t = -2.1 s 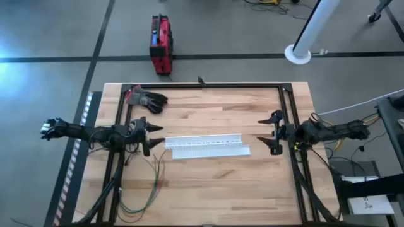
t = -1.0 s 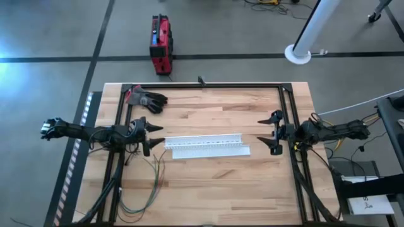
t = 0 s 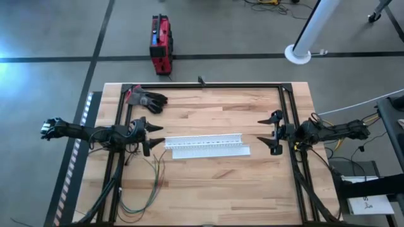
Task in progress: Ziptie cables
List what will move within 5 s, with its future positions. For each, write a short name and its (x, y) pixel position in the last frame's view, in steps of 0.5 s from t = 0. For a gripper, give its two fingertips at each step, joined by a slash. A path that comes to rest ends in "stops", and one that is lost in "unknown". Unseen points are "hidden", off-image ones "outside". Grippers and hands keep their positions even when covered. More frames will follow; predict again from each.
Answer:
left gripper: (163, 128)/(165, 139) (163, 128)/(165, 139) (163, 127)/(165, 138) (163, 125)/(165, 135) (163, 123)/(164, 132) (163, 120)/(165, 130) (165, 129)/(166, 136) (168, 153)/(169, 156) (165, 173)/(168, 176) (149, 193)/(153, 199) (136, 206)/(143, 211)
right gripper: (257, 122)/(256, 137) (257, 122)/(258, 137) (257, 123)/(260, 134) (254, 120)/(256, 133) (249, 119)/(248, 133) (230, 123)/(228, 137) (216, 129)/(215, 144) (212, 139)/(213, 155) (215, 153)/(216, 168) (217, 161)/(219, 175) (217, 160)/(218, 172)

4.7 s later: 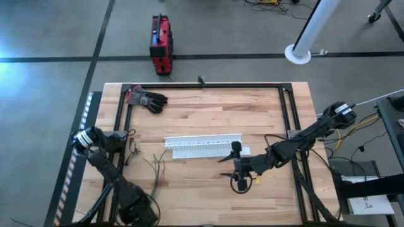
bundle of coloured wires: (145, 190) (145, 190) (145, 190) (145, 190) (145, 190) (145, 190) (145, 190) (145, 189) (146, 188) (164, 182) (177, 167)
single green wire: (148, 192) (148, 192) (148, 192) (148, 192) (148, 192) (148, 192) (148, 192) (148, 191) (149, 190) (165, 183) (176, 168)
black-framed safety glasses: (133, 151) (133, 151) (133, 151) (133, 151) (133, 151) (133, 151) (133, 151) (133, 151) (133, 151) (140, 148) (141, 145)
left gripper: (140, 203)/(145, 209) (134, 208)/(141, 213) (130, 212)/(138, 217) (130, 211)/(138, 217) (133, 207)/(139, 215) (130, 209)/(134, 215) (130, 210)/(132, 214) (132, 210)/(134, 212) (138, 207)/(140, 209) (167, 192)/(169, 194) (191, 167)/(193, 169)
right gripper: (217, 162)/(219, 174) (216, 159)/(218, 170) (216, 157)/(217, 168) (216, 156)/(217, 167) (215, 154)/(216, 166) (216, 154)/(216, 165) (216, 155)/(217, 165) (216, 155)/(217, 165) (216, 155)/(217, 165) (215, 155)/(216, 164) (214, 161)/(215, 170)

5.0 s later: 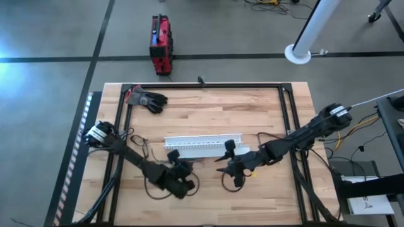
bundle of coloured wires: (177, 167) (180, 169) (181, 170) (181, 170) (181, 170) (181, 170) (181, 169) (193, 163) (208, 157) (216, 156) (221, 155)
single green wire: (176, 168) (178, 169) (178, 169) (178, 169) (178, 169) (178, 169) (178, 169) (180, 168) (182, 168) (185, 169) (187, 169)
white slotted cable duct: (203, 141) (203, 141) (202, 137) (199, 127) (197, 121) stops
white flat duct cover: (211, 151) (211, 151) (211, 147) (212, 136) (213, 130) stops
left gripper: (191, 167)/(193, 169) (184, 172)/(187, 178) (186, 174)/(191, 178) (189, 176)/(195, 179) (189, 177)/(195, 182) (190, 179)/(195, 182) (192, 179)/(194, 181) (193, 181)/(194, 183) (195, 177)/(197, 179) (201, 163)/(203, 166) (206, 153)/(209, 158)
right gripper: (214, 161)/(215, 170) (208, 163)/(210, 173) (209, 151)/(211, 162) (210, 139)/(212, 149) (203, 157)/(206, 167) (193, 173)/(196, 181) (193, 173)/(194, 178) (208, 164)/(208, 166) (221, 155)/(222, 157) (223, 154)/(224, 156) (224, 154)/(224, 156)

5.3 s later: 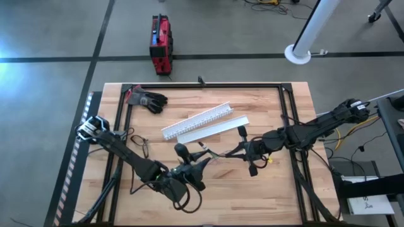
bundle of coloured wires: (222, 155) (223, 155) (222, 153) (222, 151) (221, 152) (221, 152) (221, 154) (226, 164) (225, 165) (225, 159) (226, 157)
left gripper: (208, 151)/(211, 158) (211, 149)/(215, 159) (215, 154)/(219, 162) (219, 158)/(223, 166) (216, 155)/(221, 164) (213, 152)/(219, 163) (212, 152)/(219, 163) (220, 160)/(224, 172) (220, 159)/(225, 171) (218, 163)/(220, 168) (215, 166)/(218, 174)
right gripper: (224, 154)/(224, 156) (224, 155)/(224, 157) (224, 152)/(224, 154) (223, 148)/(223, 150) (225, 149)/(225, 151) (226, 149)/(226, 151) (227, 151)/(227, 154) (230, 161)/(230, 163) (230, 162)/(230, 164) (233, 156)/(233, 158) (236, 154)/(237, 156)

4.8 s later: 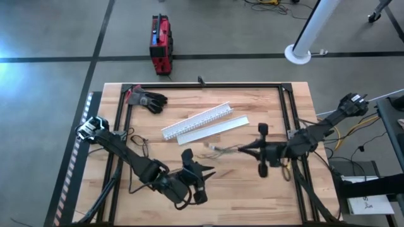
bundle of coloured wires: (226, 151) (226, 167) (226, 168) (225, 170) (226, 170) (219, 162) (212, 158) (207, 162) (199, 156) (195, 156) (192, 155)
single green wire: (186, 172) (184, 174) (182, 176) (178, 179) (182, 179) (187, 184) stops
left gripper: (215, 168)/(216, 172) (215, 165)/(220, 177) (217, 163)/(221, 174) (218, 153)/(222, 162) (220, 155)/(222, 158) (216, 147)/(217, 150) (211, 144)/(211, 147) (205, 147)/(205, 150) (195, 137)/(195, 140) (192, 142)/(191, 145) (188, 146)/(188, 149)
right gripper: (237, 148)/(237, 150) (235, 163)/(235, 165) (232, 167)/(232, 169) (232, 170)/(232, 172) (231, 168)/(232, 171) (229, 162)/(231, 171) (219, 153)/(220, 162) (210, 158)/(211, 163) (210, 164)/(211, 169) (204, 171)/(205, 175) (197, 161)/(197, 163)

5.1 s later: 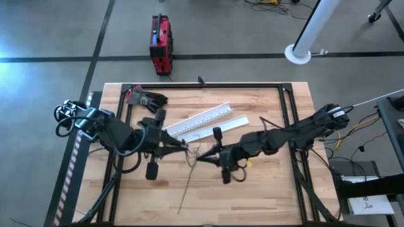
bundle of coloured wires: (191, 154) (193, 158) (191, 145) (183, 139) (176, 135) (178, 138) (179, 139) (186, 136) (200, 157) (222, 159) (238, 141)
single green wire: (187, 182) (187, 182) (187, 182) (187, 182) (186, 181) (179, 179) (185, 171) (220, 152) (231, 143) (234, 139) (236, 137)
left gripper: (187, 146)/(187, 149) (191, 137)/(191, 141) (179, 126)/(179, 129) (172, 120)/(172, 123) (167, 115)/(167, 119) (170, 119)/(171, 122) (170, 117)/(171, 120) (179, 120)/(179, 123) (197, 139)/(197, 143) (224, 139)/(224, 143) (243, 120)/(243, 124)
right gripper: (196, 158)/(196, 160) (196, 153)/(196, 154) (196, 149)/(196, 151) (193, 148)/(193, 153) (190, 147)/(191, 154) (189, 149)/(189, 152) (205, 159)/(205, 161) (241, 150)/(243, 151) (249, 143)/(250, 143) (248, 139)/(250, 139) (251, 137)/(253, 137)

